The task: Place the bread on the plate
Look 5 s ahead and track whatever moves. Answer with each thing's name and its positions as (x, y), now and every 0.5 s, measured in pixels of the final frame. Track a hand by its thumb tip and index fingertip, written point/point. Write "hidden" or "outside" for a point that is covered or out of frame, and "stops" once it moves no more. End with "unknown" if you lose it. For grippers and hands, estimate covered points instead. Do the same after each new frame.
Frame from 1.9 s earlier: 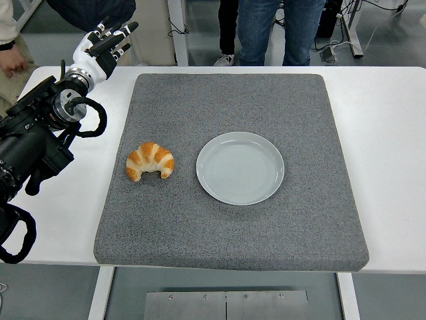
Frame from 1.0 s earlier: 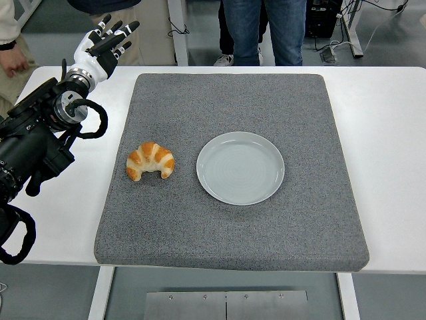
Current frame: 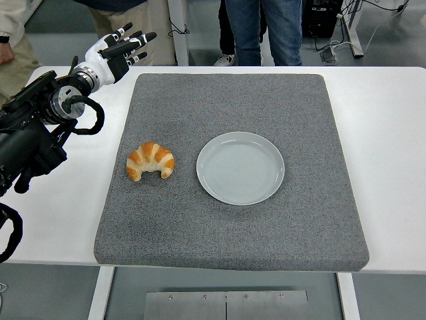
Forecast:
five-fingered robot hand: (156, 35)/(131, 24) (160, 40)/(137, 13) (161, 61)/(150, 11) (147, 89)/(153, 22) (138, 130)/(158, 68) (138, 162)/(166, 104) (147, 172)/(174, 117) (151, 179)/(177, 125) (149, 177)/(173, 124) (150, 173)/(173, 120) (152, 173)/(174, 121)

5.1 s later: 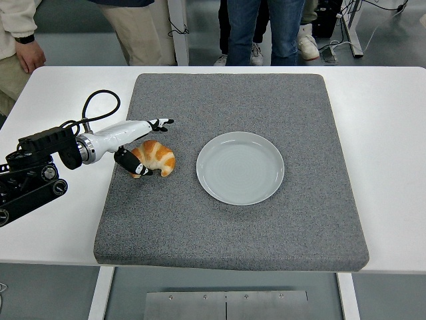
croissant: (152, 159) (155, 153) (153, 125) (149, 65) (160, 30) (222, 44) (271, 85) (252, 125) (235, 146) (238, 161) (238, 169)
five-fingered robot hand: (152, 173)/(174, 121) (158, 167)/(176, 134) (158, 138)/(175, 116) (154, 80)/(174, 59) (165, 48)/(189, 23) (224, 63)/(254, 40) (271, 102)/(303, 86) (250, 138)/(278, 125) (234, 157)/(259, 146) (238, 171)/(261, 161) (238, 179)/(261, 168)

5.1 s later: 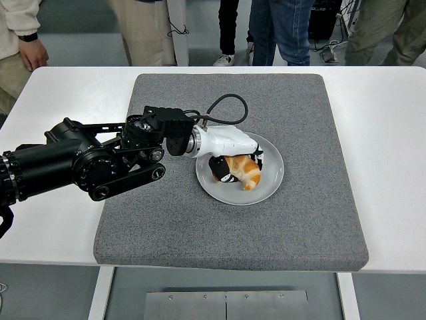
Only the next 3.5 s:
five-fingered robot hand: (238, 180)/(260, 169) (233, 179)/(272, 150) (229, 171)/(277, 127) (244, 109)/(282, 43) (232, 43)/(244, 0) (183, 5)/(162, 0) (155, 5)/(128, 0) (153, 28)/(128, 18)

